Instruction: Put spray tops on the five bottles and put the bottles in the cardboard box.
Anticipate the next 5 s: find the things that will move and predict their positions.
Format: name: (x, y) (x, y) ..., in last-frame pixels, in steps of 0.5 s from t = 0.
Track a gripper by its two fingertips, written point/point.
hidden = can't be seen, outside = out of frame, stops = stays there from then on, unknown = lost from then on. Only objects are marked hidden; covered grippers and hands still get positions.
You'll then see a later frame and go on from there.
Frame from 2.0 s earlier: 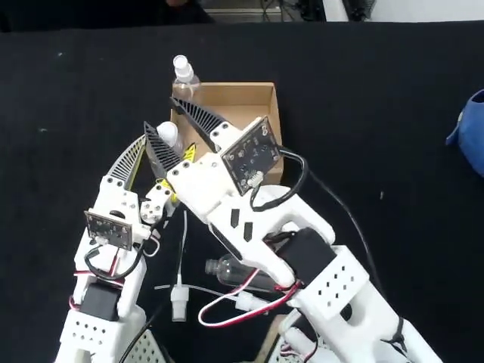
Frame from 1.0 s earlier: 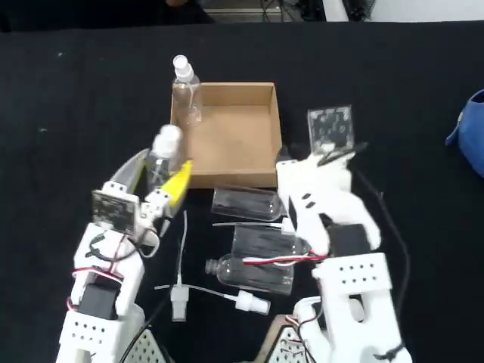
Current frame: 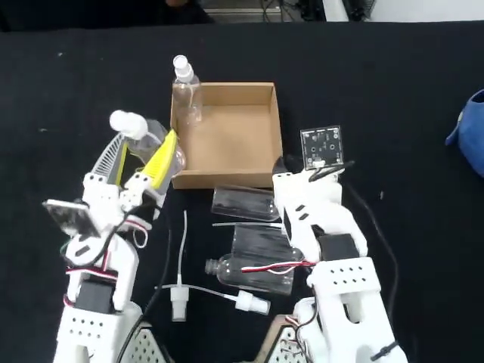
clear bottle with spray top: (151, 143) (160, 119) (174, 112) (184, 110) (185, 114) (187, 118) (188, 123) stops
left gripper: (125, 130)/(173, 129) (141, 104)/(185, 105) (158, 97)/(199, 100) (169, 95)/(207, 100) (170, 100)/(208, 106) (172, 105)/(209, 112) (174, 109)/(211, 116) (175, 108)/(212, 114) (175, 106)/(218, 114) (172, 107)/(216, 116) (167, 109)/(212, 118)
right gripper: (280, 157)/(290, 155) (292, 153)/(302, 151) (300, 149)/(309, 148) (305, 147)/(313, 147) stops

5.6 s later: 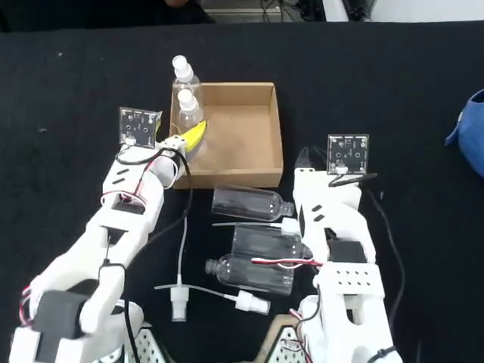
left gripper: (162, 111)/(206, 120) (159, 120)/(201, 128) (155, 128)/(196, 136) (154, 136)/(193, 143) (161, 141)/(194, 145) (164, 139)/(190, 142) (164, 136)/(189, 139) (163, 133)/(189, 136) (154, 128)/(179, 132) (151, 136)/(176, 140) (152, 141)/(175, 145)

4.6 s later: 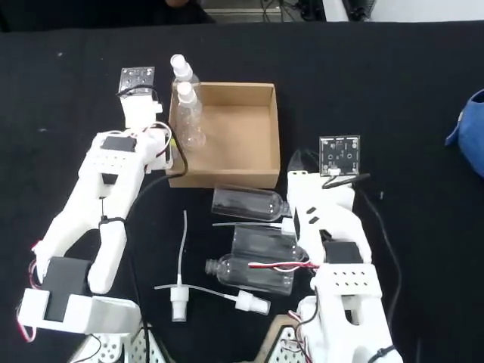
clear bottle with spray top: (190, 116) (189, 117) (189, 118) (187, 119) (186, 120) (185, 121) (182, 125) stops
clear bottle with spray top: (185, 92) (185, 92) (185, 92) (182, 94) (182, 94) (181, 95) (176, 98) stops
cardboard box: (224, 135) (224, 135) (223, 136) (221, 138) (221, 138) (220, 139) (216, 141) stops
left gripper: (151, 138)/(175, 142) (152, 142)/(175, 146) (152, 145)/(175, 149) (151, 150)/(172, 153) (151, 151)/(172, 154) (151, 152)/(172, 155) (149, 155)/(169, 159) (143, 148)/(165, 151) (121, 145)/(144, 148) (88, 173)/(111, 177) (91, 218)/(118, 213)
right gripper: (297, 150)/(306, 150) (305, 141)/(314, 141) (309, 130)/(319, 131) (293, 114)/(306, 115) (272, 117)/(286, 118) (264, 122)/(278, 123) (257, 124)/(272, 126) (262, 119)/(276, 120) (284, 121)/(298, 121) (310, 154)/(324, 151) (296, 214)/(313, 197)

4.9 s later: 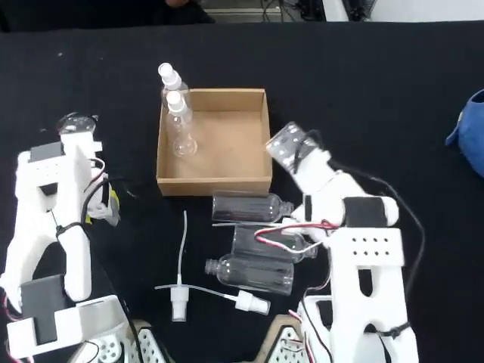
clear uncapped bottle: (271, 244) (271, 244) (271, 244) (271, 245) (269, 242) (233, 234) (174, 236) (161, 233) (148, 230) (143, 228) (143, 228)
clear uncapped bottle: (252, 273) (252, 273) (251, 275) (249, 282) (249, 283) (249, 283) hidden hidden hidden (253, 271) (253, 271)
white spray top with tube: (225, 297) (225, 297) (225, 299) (225, 308) stops
left gripper: (91, 216)/(117, 212) (92, 225)/(119, 216) (94, 229)/(133, 221) (95, 229)/(137, 220) (94, 229)/(136, 220) (58, 230)/(98, 218) (5, 234)/(37, 219) (3, 244)/(26, 227) (1, 253)/(16, 235) (4, 243)/(30, 227) (34, 216)/(68, 213)
right gripper: (304, 208)/(321, 193) (265, 236)/(278, 212) (250, 260)/(260, 227) (256, 266)/(264, 229) (264, 258)/(270, 226) (234, 252)/(243, 220) (178, 255)/(190, 223) (161, 250)/(173, 217) (143, 245)/(156, 210) (178, 219)/(194, 188) (251, 189)/(275, 171)

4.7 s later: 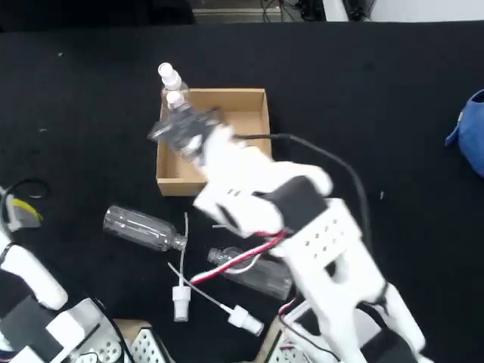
clear uncapped bottle: (143, 228) (143, 228) (143, 228) (143, 228) (143, 228) (144, 229) (146, 231) (149, 234) (152, 239) (152, 240) (147, 240)
left gripper: (6, 233)/(42, 220) (53, 204)/(85, 209) (89, 197)/(101, 230) (116, 203)/(112, 248) (139, 206)/(131, 255) (149, 208)/(141, 256) (152, 211)/(143, 259) (153, 214)/(144, 265) (152, 217)/(149, 268) (155, 221)/(160, 260) (150, 221)/(157, 253)
right gripper: (206, 203)/(224, 175) (281, 180)/(309, 168) (290, 189)/(318, 180) stops

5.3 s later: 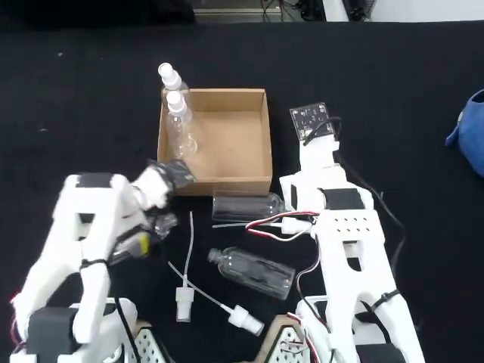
clear uncapped bottle: (141, 239) (66, 248) (48, 249) (63, 251) (67, 263) (67, 271) hidden hidden hidden hidden hidden
left gripper: (142, 220)/(149, 248) (60, 233)/(83, 256) (41, 236)/(72, 260) (50, 233)/(83, 248) (53, 241)/(89, 250) (45, 250)/(82, 254) (23, 258)/(57, 256) (8, 275)/(29, 266) (0, 287)/(10, 274) (0, 289)/(7, 275) outside
right gripper: (292, 191)/(319, 181) (292, 191)/(319, 181) (292, 191)/(319, 181) (292, 192)/(319, 183) (292, 193)/(319, 183) (284, 198)/(309, 187) (263, 211)/(285, 195) (219, 259)/(228, 236) (191, 298)/(185, 274) (195, 309)/(175, 293) (191, 306)/(174, 295)

